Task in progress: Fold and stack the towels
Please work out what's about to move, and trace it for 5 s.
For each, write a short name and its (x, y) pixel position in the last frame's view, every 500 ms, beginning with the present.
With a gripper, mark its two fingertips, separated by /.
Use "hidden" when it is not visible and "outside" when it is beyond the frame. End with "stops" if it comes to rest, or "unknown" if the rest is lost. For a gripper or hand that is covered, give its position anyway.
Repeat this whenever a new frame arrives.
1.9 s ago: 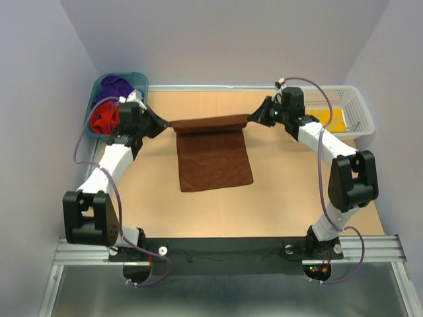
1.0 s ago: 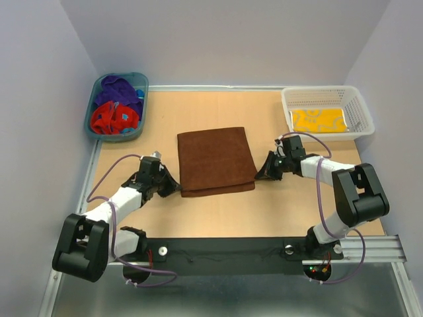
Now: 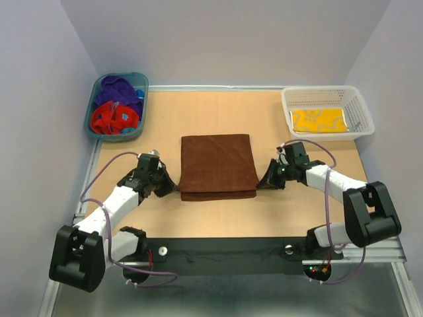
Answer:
brown towel: (217, 168) (218, 171) (218, 173) (219, 175) (219, 175) (219, 177) (219, 178) (221, 176) stops
robot's left gripper: (177, 188)/(177, 188) (179, 193)/(179, 193) (178, 183)/(178, 183) (176, 202)/(180, 199) (177, 184)/(181, 181) (188, 200)/(188, 199) (187, 157)/(192, 154) (185, 150)/(185, 149) (171, 134)/(186, 131) (179, 129)/(193, 135) (187, 132)/(196, 137)
robot's right gripper: (256, 187)/(256, 187) (257, 191)/(257, 191) (257, 178)/(257, 178) (255, 198)/(263, 201) (250, 179)/(253, 180) (252, 198)/(255, 199) (243, 151)/(246, 152) (248, 144)/(251, 145) (250, 138)/(256, 137) (252, 142)/(257, 139) (252, 144)/(253, 144)

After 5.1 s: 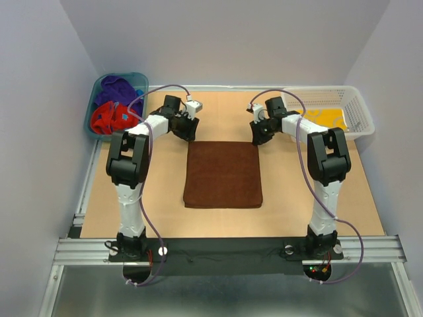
brown towel: (223, 175) (223, 175) (223, 175) (223, 175) (222, 174) (223, 170) (222, 165) (222, 174) (222, 178) stops
robot's left gripper: (189, 135)/(195, 139) (190, 139)/(196, 143) (190, 136)/(197, 140) (191, 141)/(197, 145) (191, 142)/(193, 143) (193, 137)/(193, 137) (190, 133)/(190, 133) (188, 153)/(188, 153) (188, 166)/(188, 166) (187, 180)/(187, 180) (183, 182)/(193, 179)
robot's right gripper: (253, 144)/(253, 144) (253, 144)/(253, 144) (254, 144)/(254, 144) (254, 144)/(254, 144) (254, 144)/(254, 144) (255, 138)/(255, 138) (257, 135)/(257, 135) (258, 153)/(258, 153) (259, 172)/(259, 172) (260, 180)/(260, 180) (250, 185)/(254, 184)

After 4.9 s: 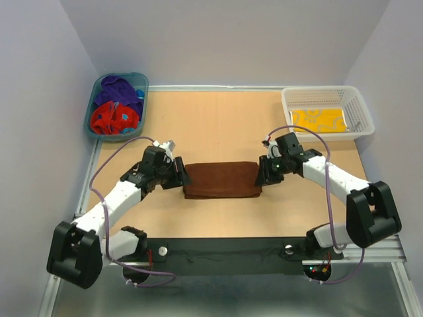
robot's left gripper: (181, 183)/(192, 181) (194, 176)/(199, 175) (188, 192)/(189, 191) (184, 173)/(189, 170) (185, 182)/(188, 181) (188, 162)/(205, 162) (240, 184)/(253, 195) (247, 191)/(256, 201) (248, 193)/(249, 195) (248, 190)/(248, 190) (251, 189)/(251, 189)
robot's right gripper: (254, 185)/(257, 185) (248, 178)/(251, 178) (258, 192)/(260, 192) (249, 164)/(252, 165) (256, 168)/(260, 169) (271, 160)/(288, 167) (275, 171)/(294, 178) (277, 176)/(296, 183) (275, 178)/(293, 186) (264, 173)/(278, 184) (251, 172)/(260, 186)

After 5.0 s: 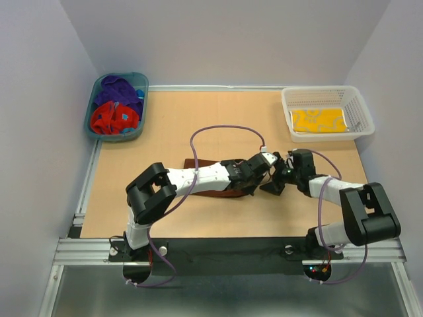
brown towel: (222, 178) (229, 178) (238, 165) (255, 146) (284, 124) (307, 113) (317, 116) (321, 118) stops
robot's left gripper: (251, 189)/(251, 189) (256, 185)/(259, 187) (234, 160)/(251, 167) (173, 143)/(193, 143) (167, 146)/(187, 146) (168, 152)/(187, 152) (168, 153)/(188, 153) (168, 154)/(188, 154) stops
robot's right gripper: (251, 172)/(260, 186) (242, 174)/(247, 182) (255, 166)/(255, 166) (273, 125)/(273, 125) (310, 103)/(310, 103) (334, 99)/(334, 99) (335, 98)/(335, 98) (337, 108)/(338, 108) (349, 112)/(362, 110) (325, 101)/(331, 102) (296, 110)/(297, 110)

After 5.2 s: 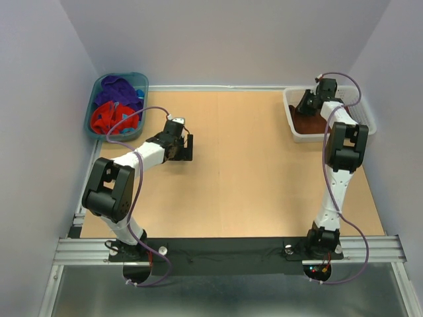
red towel with blue pattern: (114, 118) (114, 118) (114, 118) (114, 118) (114, 118) (115, 118) (114, 116) (116, 102) (160, 92) (223, 144) (237, 183)
robot's left gripper: (170, 156)/(189, 157) (171, 156)/(190, 157) (171, 156)/(190, 158) (172, 152)/(191, 154) (144, 115)/(165, 109) (101, 122)/(117, 111) (110, 123)/(110, 123) (85, 84)/(85, 84) (157, 63)/(157, 63) (196, 162)/(213, 162) (192, 167)/(207, 166)
robot's right gripper: (294, 110)/(295, 111) (297, 102)/(298, 103) (290, 107)/(291, 107) (288, 108)/(293, 111) (300, 85)/(317, 91) (288, 118)/(304, 124) (280, 120)/(296, 124) (280, 119)/(295, 124) (279, 119)/(295, 123) (261, 134)/(277, 134) (240, 169)/(252, 167)

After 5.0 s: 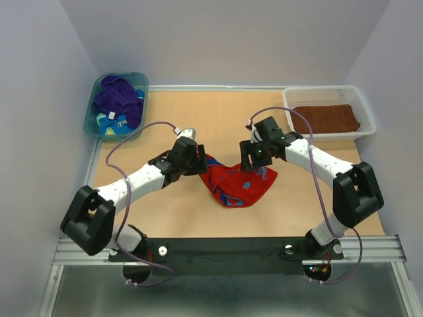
robot's left gripper: (192, 167)/(207, 166) (179, 160)/(192, 156) (179, 164)/(192, 159) (184, 162)/(189, 160) (188, 162)/(188, 162) (183, 160)/(195, 154) (181, 163)/(194, 156) (178, 165)/(191, 158) (182, 162)/(194, 154) (194, 167)/(203, 157) (205, 163)/(211, 152)
robot's right gripper: (240, 169)/(252, 167) (230, 169)/(238, 166) (229, 175)/(233, 173) (229, 173)/(229, 173) (230, 166)/(230, 166) (225, 168)/(232, 163) (222, 175)/(227, 169) (222, 169)/(222, 169) (224, 153)/(224, 153) (231, 165)/(231, 165) (231, 169)/(231, 169)

